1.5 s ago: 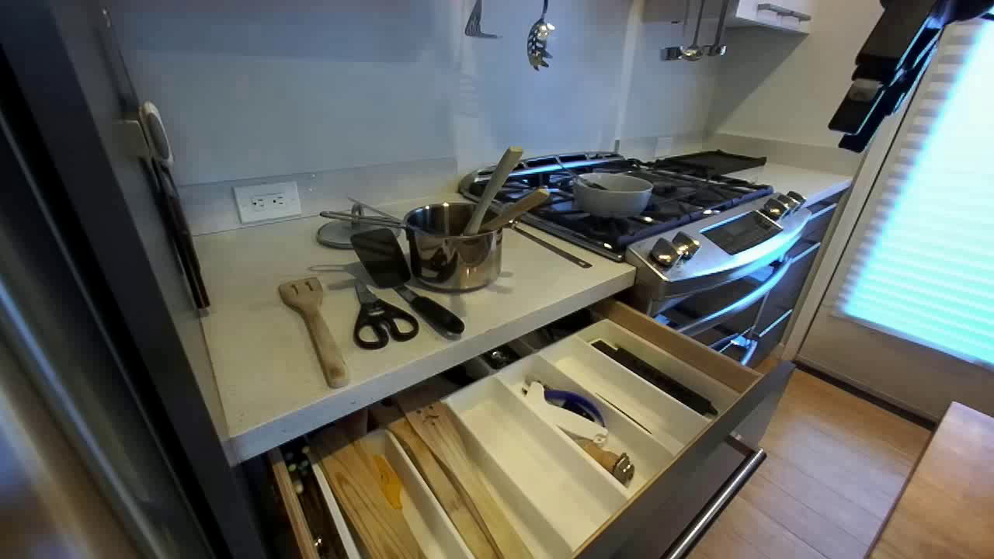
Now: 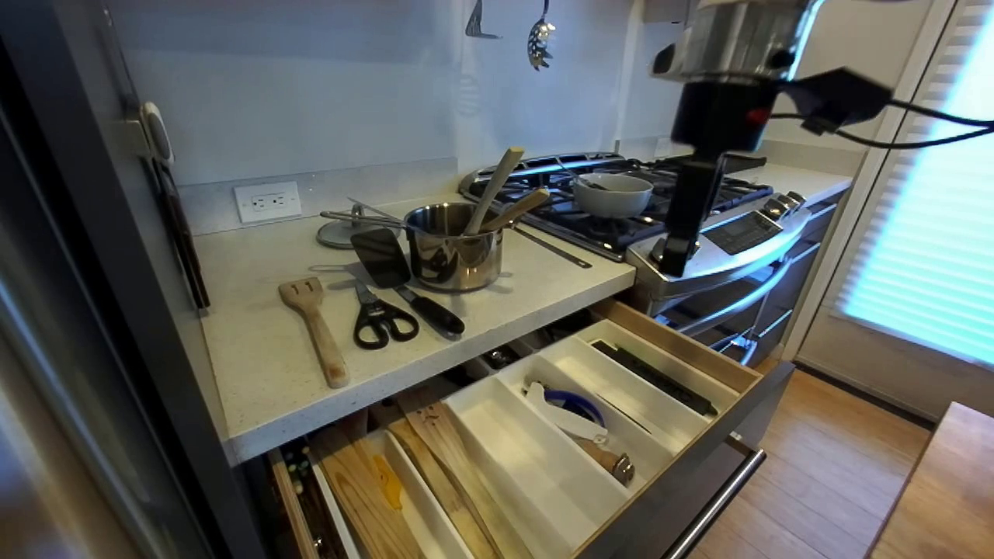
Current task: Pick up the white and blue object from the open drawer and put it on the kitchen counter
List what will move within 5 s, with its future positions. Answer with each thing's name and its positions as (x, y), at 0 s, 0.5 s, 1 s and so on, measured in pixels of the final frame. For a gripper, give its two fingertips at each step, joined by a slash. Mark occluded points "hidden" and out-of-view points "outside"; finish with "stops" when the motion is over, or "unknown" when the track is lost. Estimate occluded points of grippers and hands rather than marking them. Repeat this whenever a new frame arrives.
white and blue kitchen tool: (565, 413) (565, 413) (565, 413) (565, 413) (565, 413) (564, 413) (559, 410) (558, 400) (564, 370) (609, 296) (607, 268)
gripper: (681, 254)/(670, 275) (652, 282)/(638, 313) (635, 295)/(610, 329) (640, 355)/(616, 388) (635, 394)/(614, 417) (604, 415)/(584, 434) (582, 408)/(572, 416) (581, 396)/(579, 398) (599, 364)/(598, 365) (648, 294)/(647, 294) (646, 280)/(644, 280)

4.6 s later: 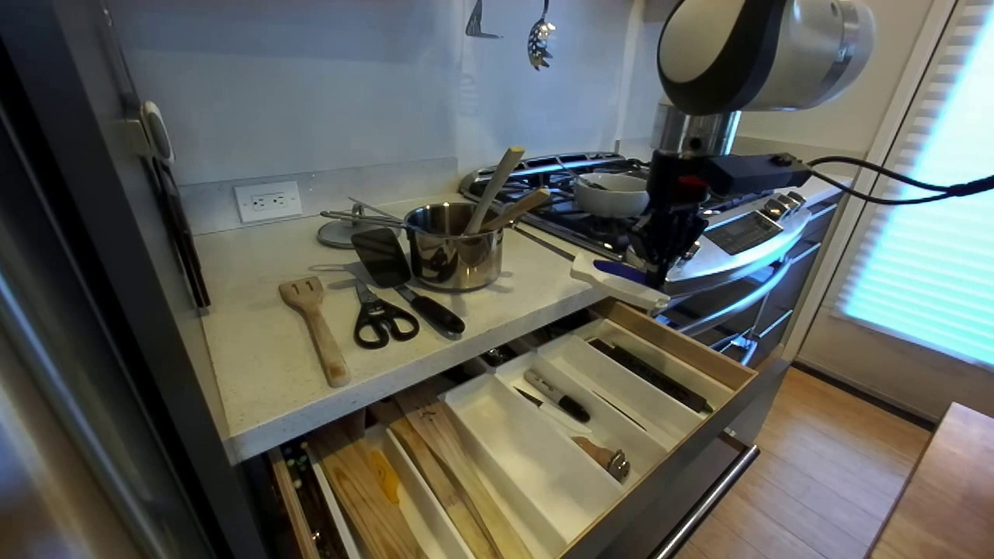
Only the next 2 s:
white and blue kitchen tool: (618, 281) (604, 265) (591, 250) (561, 254) (548, 258)
gripper: (654, 285)/(652, 286) (646, 280)/(644, 280) (627, 250)/(626, 250) (577, 264)/(573, 264) (608, 211)/(578, 209)

